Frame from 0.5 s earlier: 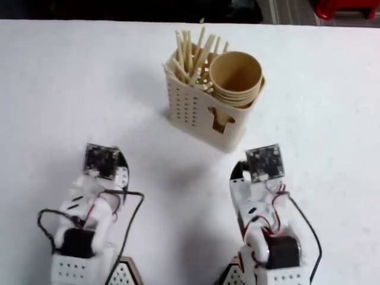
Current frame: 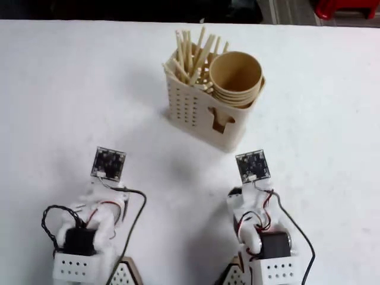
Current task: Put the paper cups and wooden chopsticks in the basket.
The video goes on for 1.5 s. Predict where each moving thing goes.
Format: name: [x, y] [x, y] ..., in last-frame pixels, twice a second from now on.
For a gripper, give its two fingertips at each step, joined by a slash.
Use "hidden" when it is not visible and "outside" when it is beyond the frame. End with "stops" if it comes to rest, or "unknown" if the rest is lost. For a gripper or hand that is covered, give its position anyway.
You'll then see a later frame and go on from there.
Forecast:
left gripper: [118, 185]/[113, 183] [117, 194]/[112, 192] stops
right gripper: [241, 189]/[236, 189] [241, 197]/[236, 198] stops

